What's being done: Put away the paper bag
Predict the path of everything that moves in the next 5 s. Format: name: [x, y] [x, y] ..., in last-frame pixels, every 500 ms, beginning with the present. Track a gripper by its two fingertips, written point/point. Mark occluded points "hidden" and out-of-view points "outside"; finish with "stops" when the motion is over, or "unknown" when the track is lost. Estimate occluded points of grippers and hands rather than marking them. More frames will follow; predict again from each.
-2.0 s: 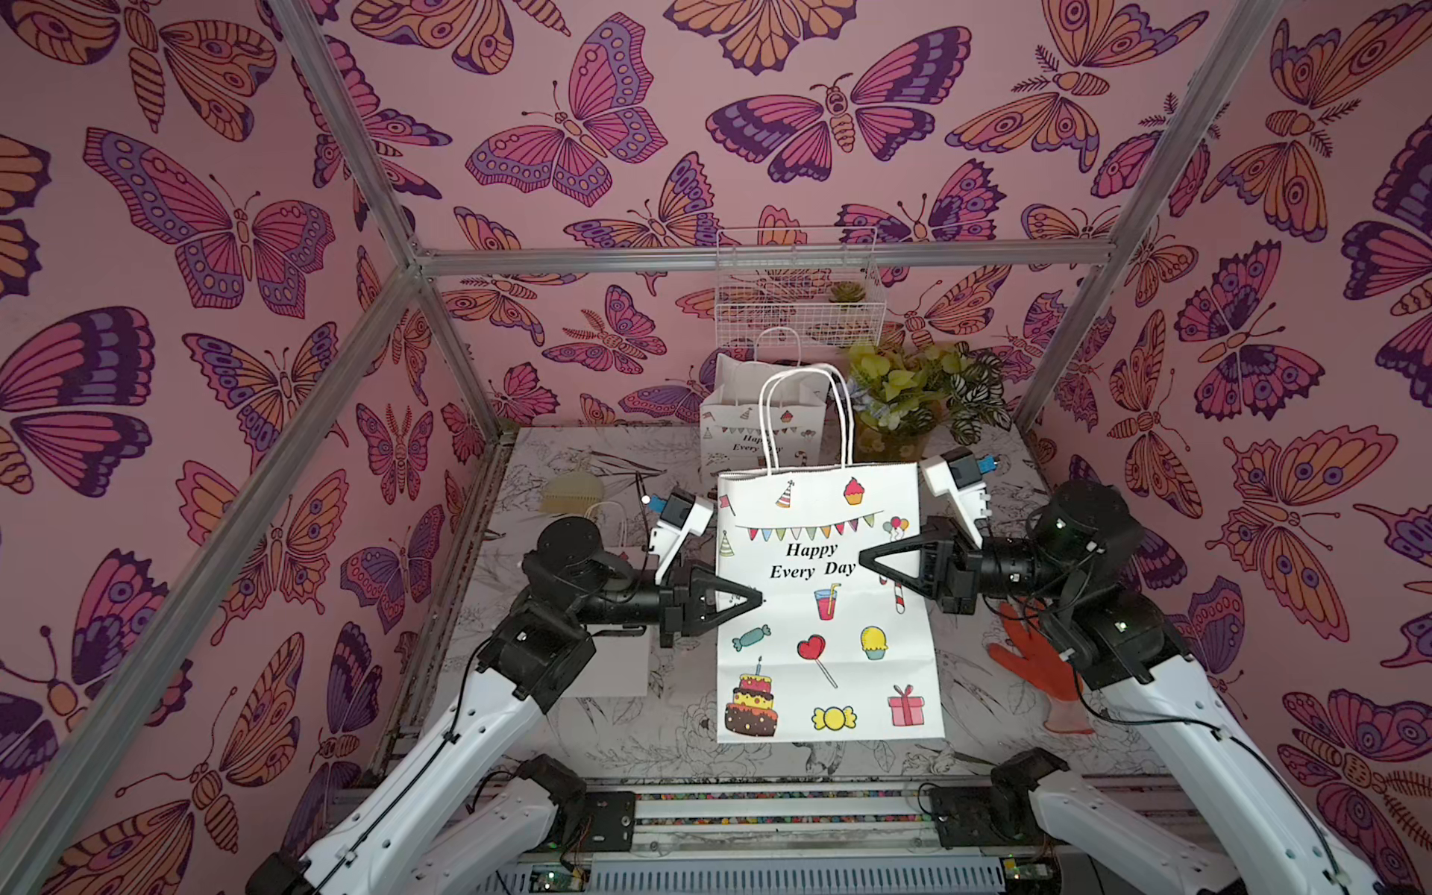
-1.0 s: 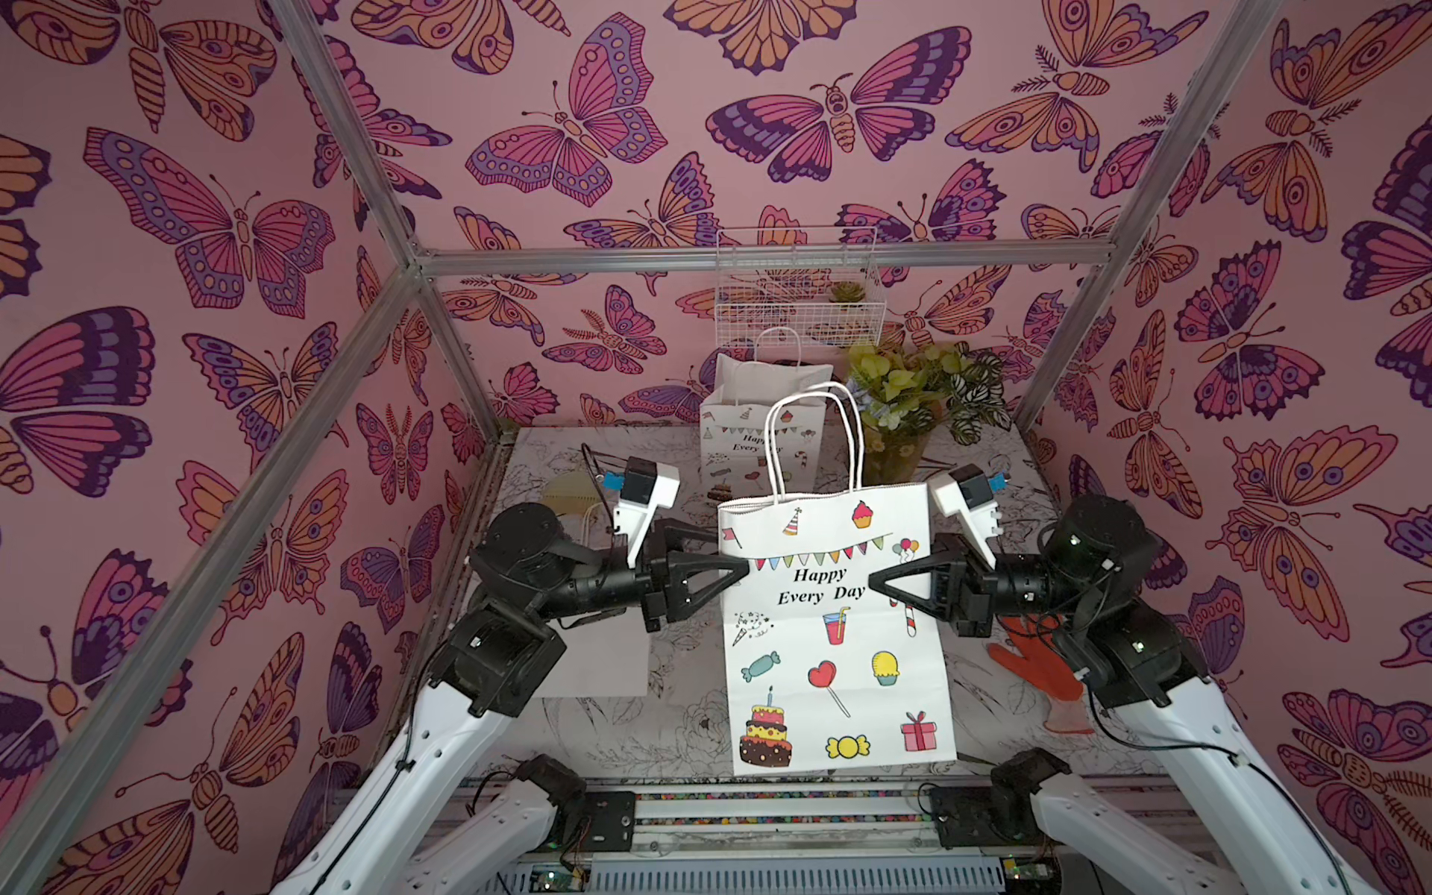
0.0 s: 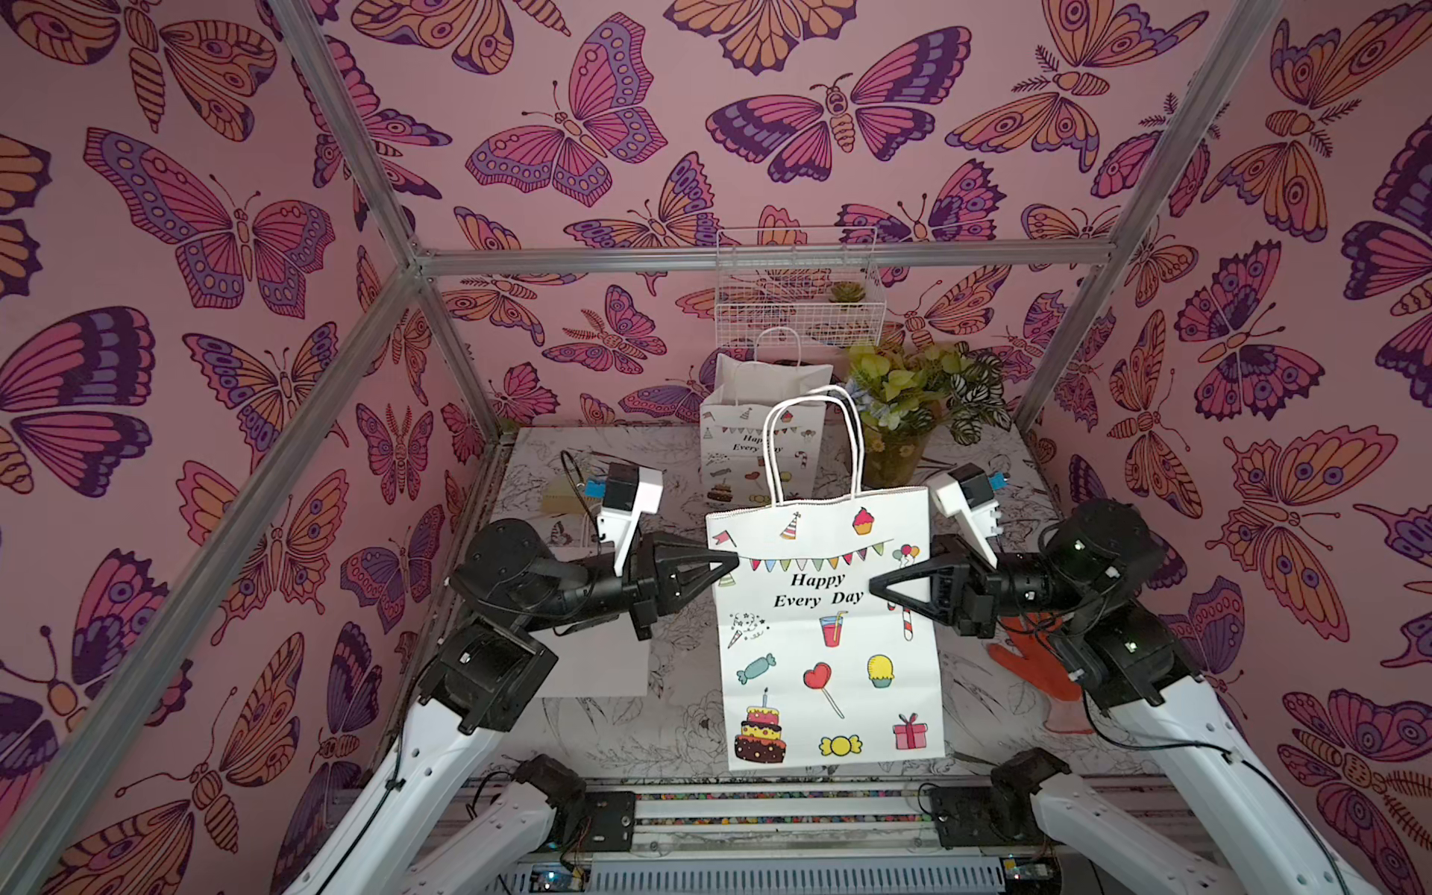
white printed paper bag: [826, 622] [819, 631] [817, 620] [810, 586] [805, 573] [803, 580] [803, 579] [800, 569] [798, 557] stops
robot's left gripper: [736, 556]/[736, 557] [729, 561]/[729, 562] [723, 553]/[734, 602] [736, 574]/[744, 606] [739, 592]/[739, 595] [737, 597]/[737, 598] [735, 596]/[735, 597] [729, 582]/[734, 615] [732, 609]/[734, 628] [732, 618]/[732, 619] [731, 613]/[731, 614]
robot's right gripper: [873, 587]/[871, 583] [870, 604]/[869, 601] [871, 598]/[871, 598] [864, 568]/[864, 567] [856, 552]/[856, 552] [878, 586]/[872, 573] [869, 600]/[868, 600] [863, 599]/[863, 599] [870, 587]/[869, 587] [876, 601]/[871, 593] [868, 627]/[860, 614]

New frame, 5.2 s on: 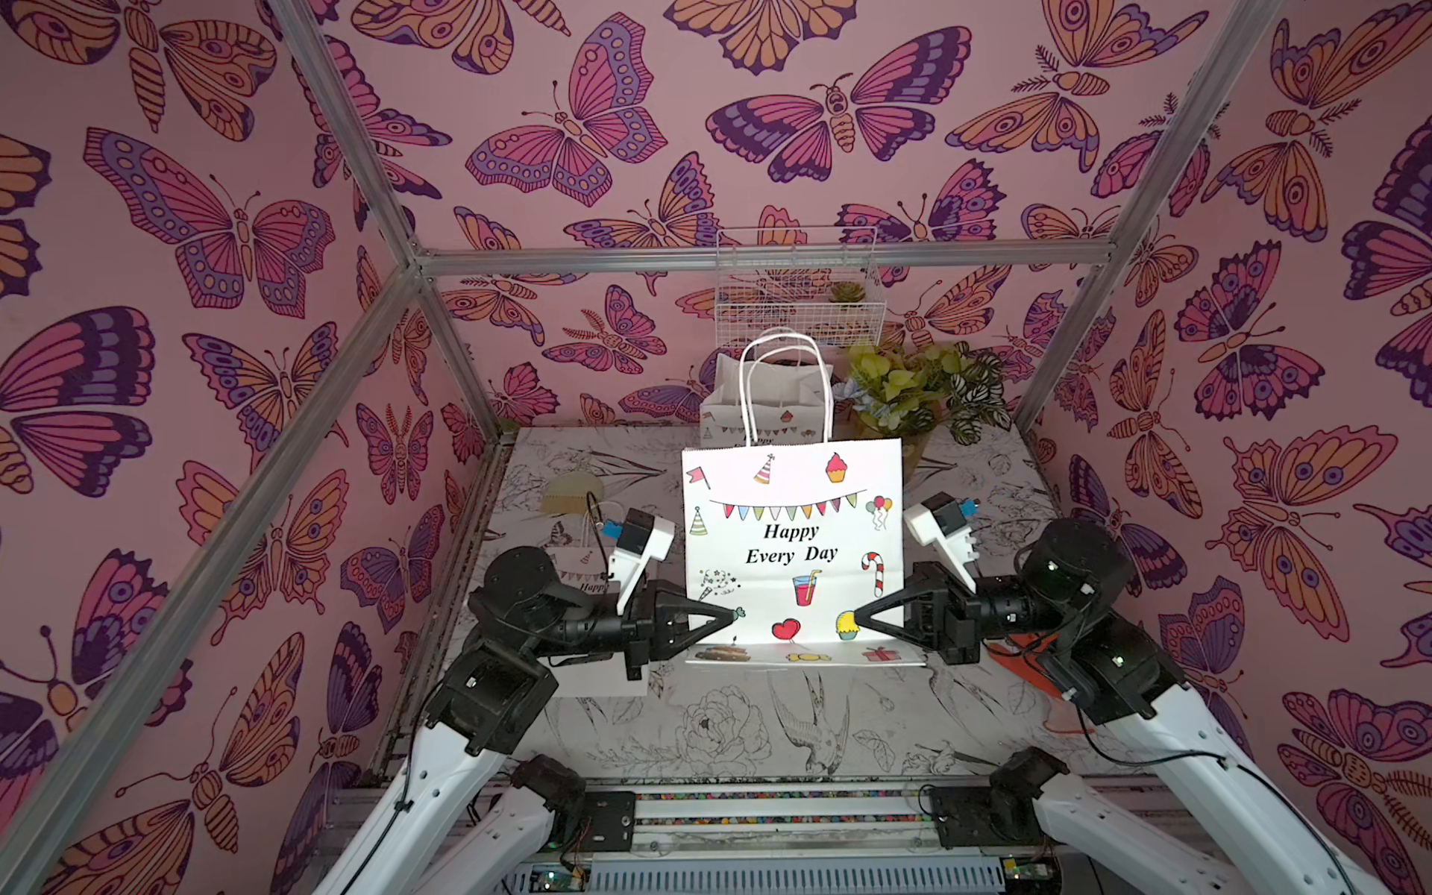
white printed paper bag: [797, 546] [799, 558] [804, 566] [804, 570] [801, 576] [799, 582] [801, 577] [805, 591] stops
robot's left gripper: [731, 613]/[731, 614] [715, 576]/[718, 585] [710, 566]/[711, 571] [710, 577]/[710, 578] [708, 581]/[708, 582] [709, 577]/[709, 578] [700, 568]/[703, 581] [704, 565]/[704, 567] stops

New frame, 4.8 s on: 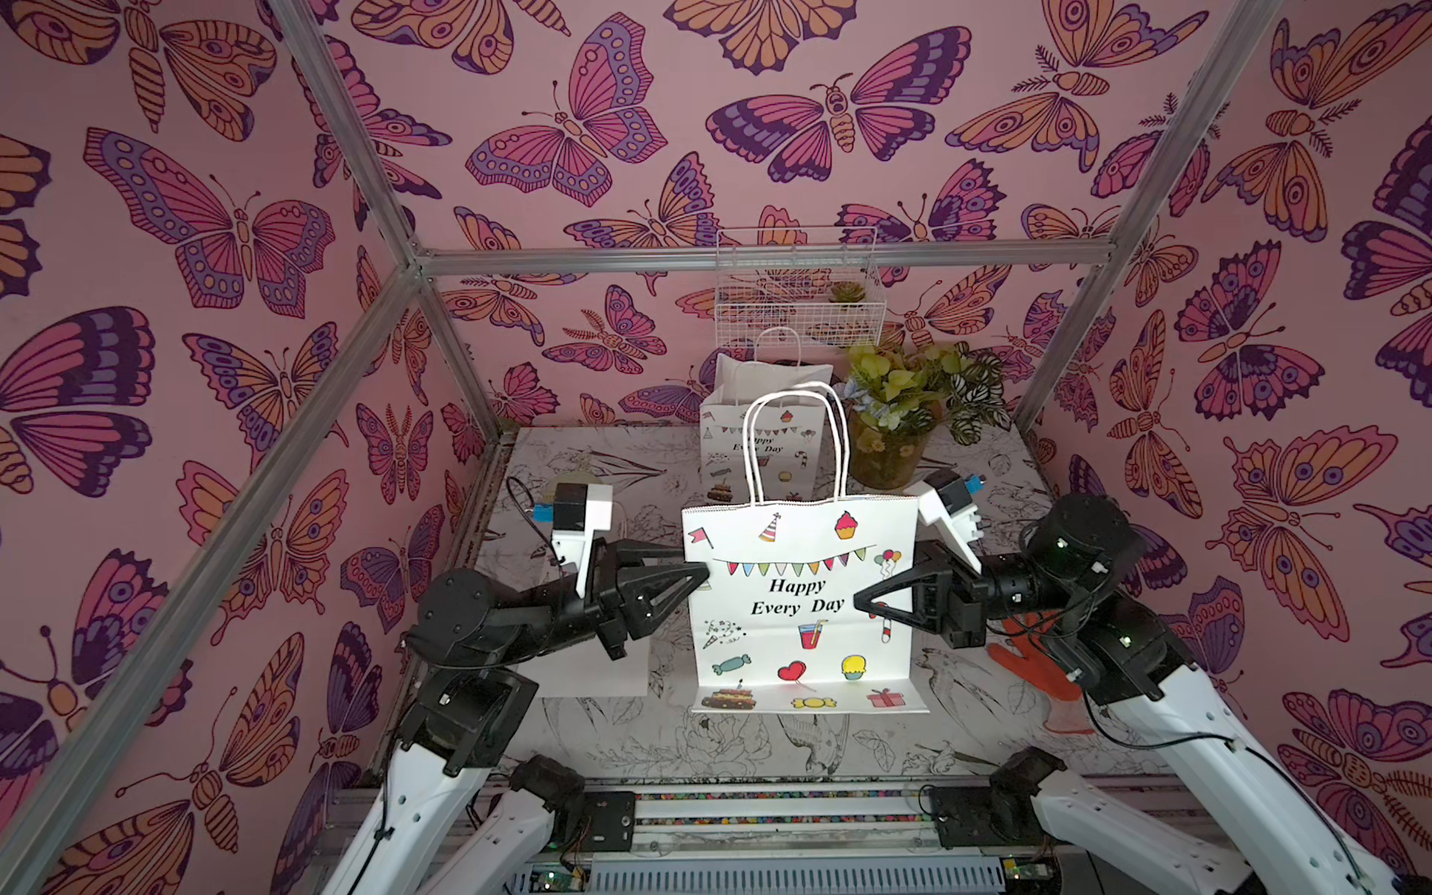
robot's left gripper: [704, 553]/[707, 567] [707, 555]/[707, 557] [721, 569]/[721, 629] [729, 642]/[707, 722] [738, 627]/[733, 674] [736, 623]/[737, 630] [736, 613]/[736, 614] [740, 606]/[743, 613] [755, 584]/[757, 595] [738, 611]/[740, 625] [730, 619]/[731, 624]

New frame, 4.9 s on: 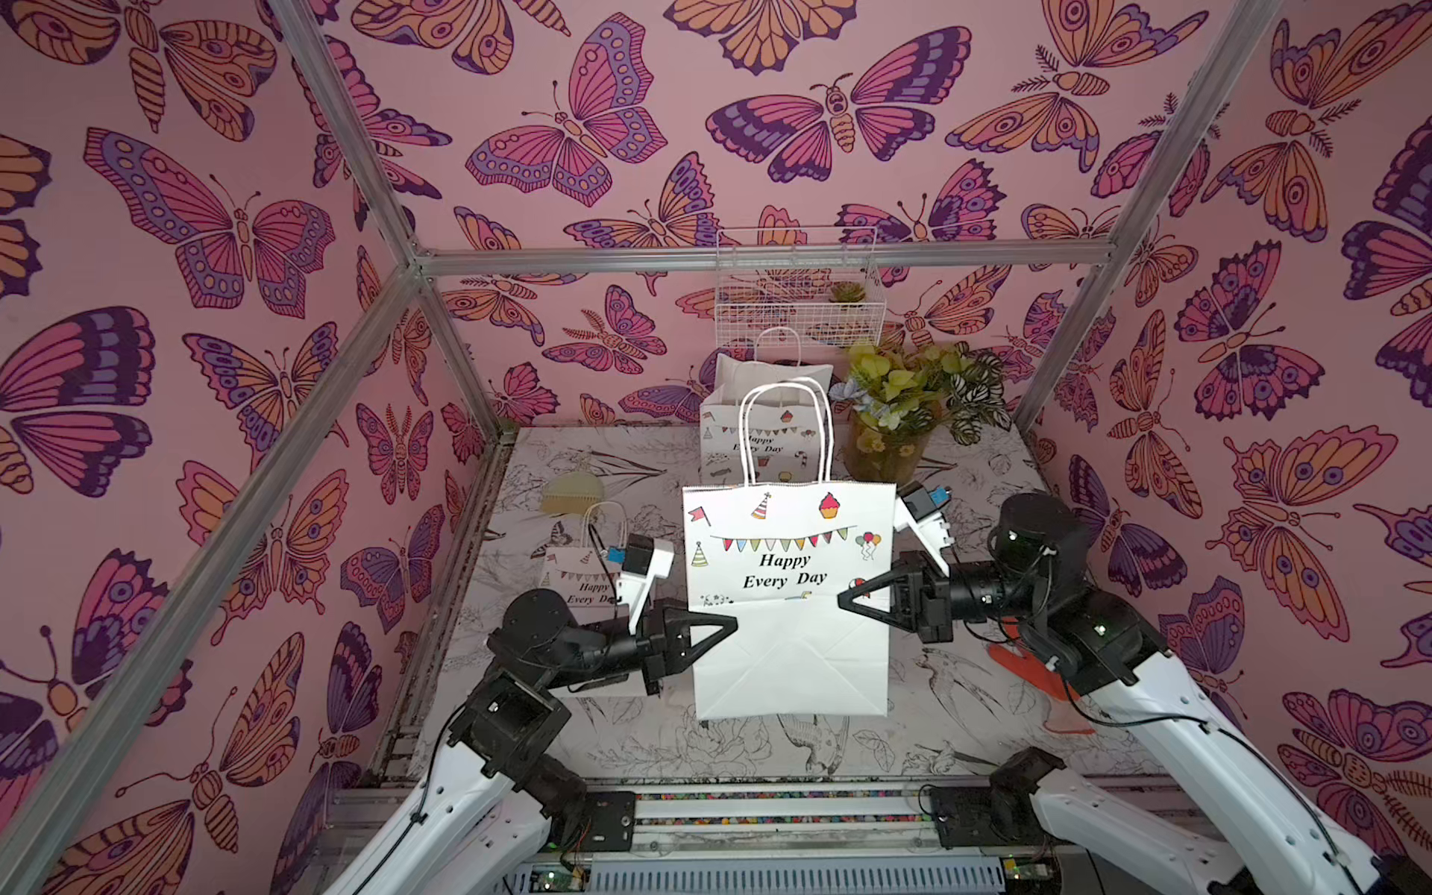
white printed paper bag: [790, 588] [787, 591] [785, 594] [785, 588] [783, 584] [781, 582] [778, 586] [756, 606] [735, 625] stops
robot's left gripper: [733, 619]/[733, 620] [725, 616]/[726, 617] [727, 616]/[727, 617] [729, 604]/[732, 609] [735, 602]/[735, 603] [736, 601]/[737, 601] [735, 595]/[742, 609] [725, 610]/[726, 611] [716, 633]/[717, 633] [707, 624]/[708, 624] [698, 623]/[699, 623]
robot's right gripper: [842, 600]/[841, 599] [834, 604]/[834, 604] [835, 598]/[833, 590] [834, 578]/[834, 578] [836, 591]/[833, 576] [838, 600]/[838, 599] [831, 598]/[831, 597] [831, 607]/[846, 588] [861, 606]/[902, 599] [881, 592]/[924, 584] [882, 593]/[926, 585]

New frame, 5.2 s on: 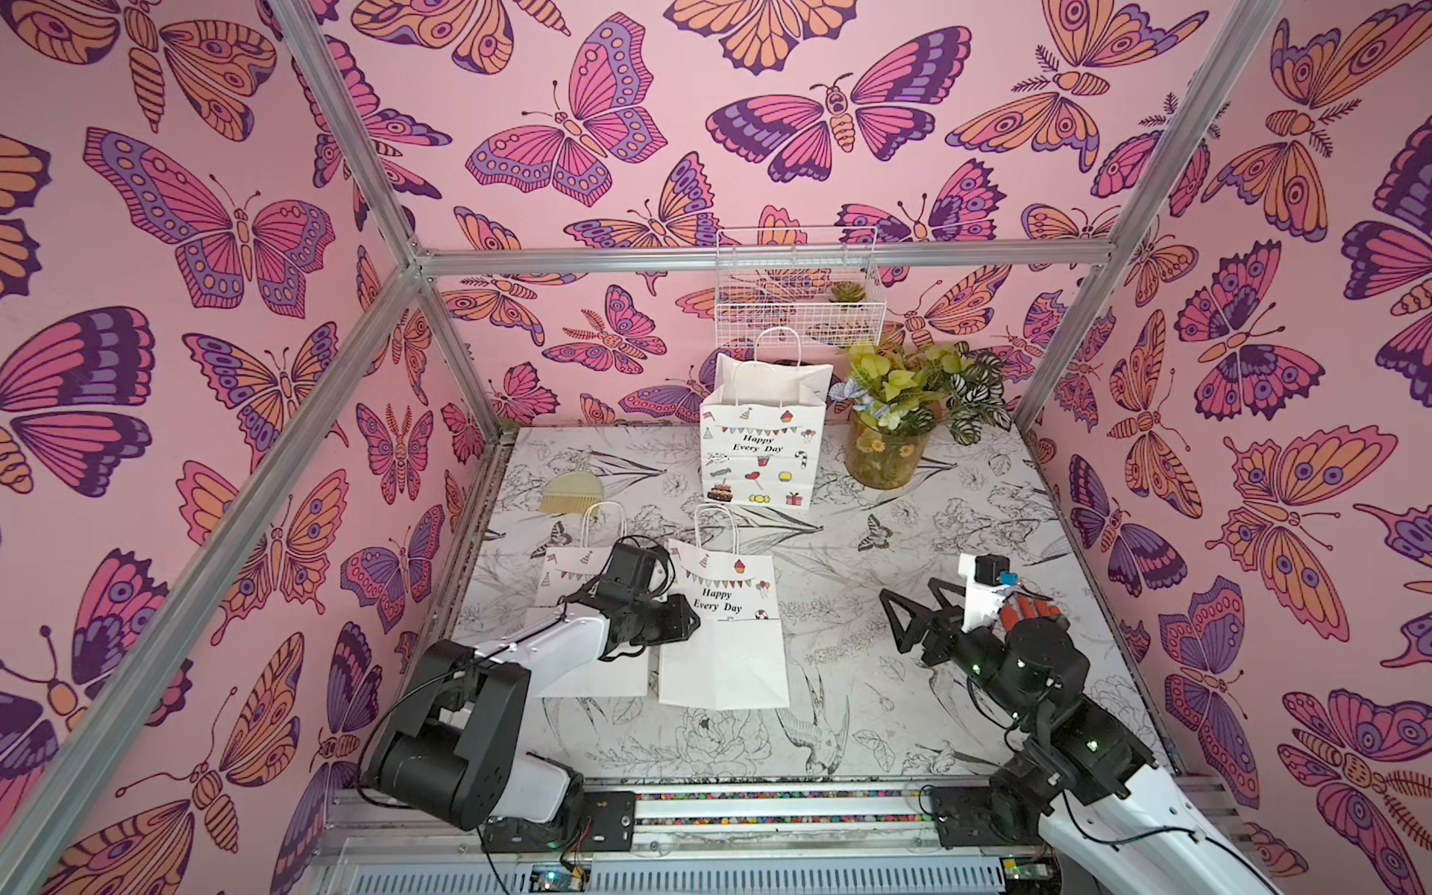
white printed paper bag: [763, 430] [763, 430] [763, 430] [763, 430] [763, 430] [763, 430] [759, 431] [755, 437] [766, 438] [800, 460] [806, 513]
robot's left gripper: [686, 625]/[699, 622] [663, 611]/[700, 605] [636, 560]/[687, 559] [640, 444]/[694, 450] [660, 408]/[706, 418] [678, 416]/[717, 426] [677, 418]/[715, 428] [676, 425]/[713, 433] [663, 446]/[701, 451] [595, 453]/[648, 460] [577, 484]/[605, 478]
robot's right gripper: [883, 593]/[927, 584] [885, 594]/[929, 585] [881, 590]/[927, 584] [848, 478]/[889, 477] [798, 433]/[825, 424] [792, 422]/[814, 411] [791, 432]/[821, 418] [783, 417]/[790, 412] [791, 417]/[792, 417] [835, 412]/[835, 412] [863, 488]/[863, 488]

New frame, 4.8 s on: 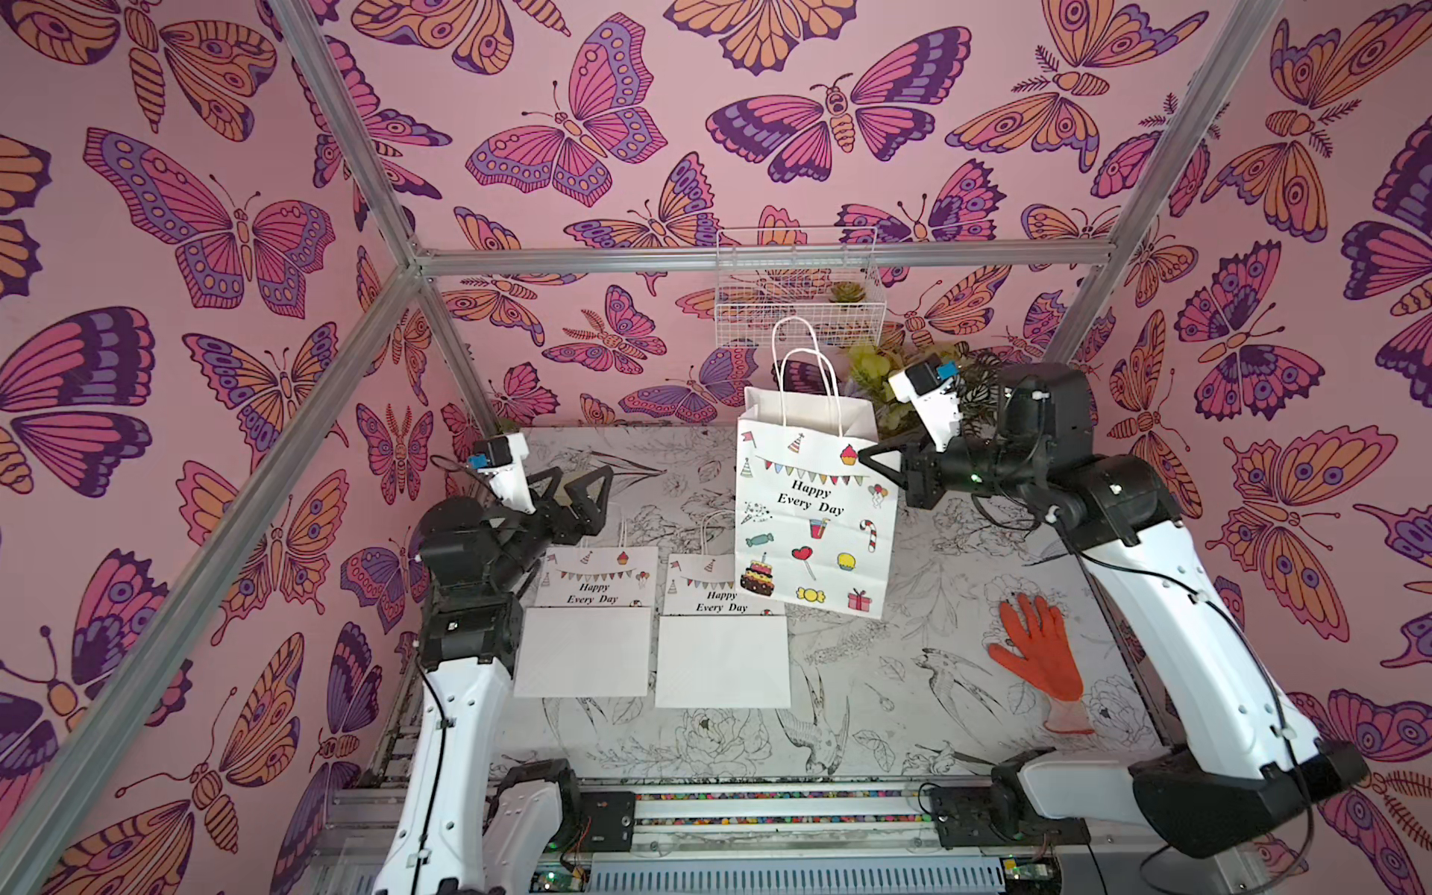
white printed paper bag: [814, 497] [794, 538] [790, 489] [801, 464] [812, 484] [817, 503] [803, 492] [801, 495] [797, 509] [792, 524] [790, 538]
robot's left gripper: [563, 471]/[611, 470] [600, 481]/[620, 495] [635, 494]/[647, 525] [666, 511]/[670, 543] [662, 500]/[669, 530] [678, 511]/[682, 551] [658, 505]/[666, 545] [656, 513]/[665, 549] [688, 523]/[689, 565] [693, 509]/[697, 556] [677, 455]/[681, 500]
robot's right gripper: [860, 456]/[860, 456] [855, 487]/[855, 486] [874, 417]/[874, 417] [897, 411]/[896, 410] [907, 421]/[907, 420] [902, 423]/[901, 423] [902, 425]/[902, 425] [902, 425]/[901, 425] [892, 433]/[892, 432] [890, 440]/[889, 440] [871, 467]/[871, 467]

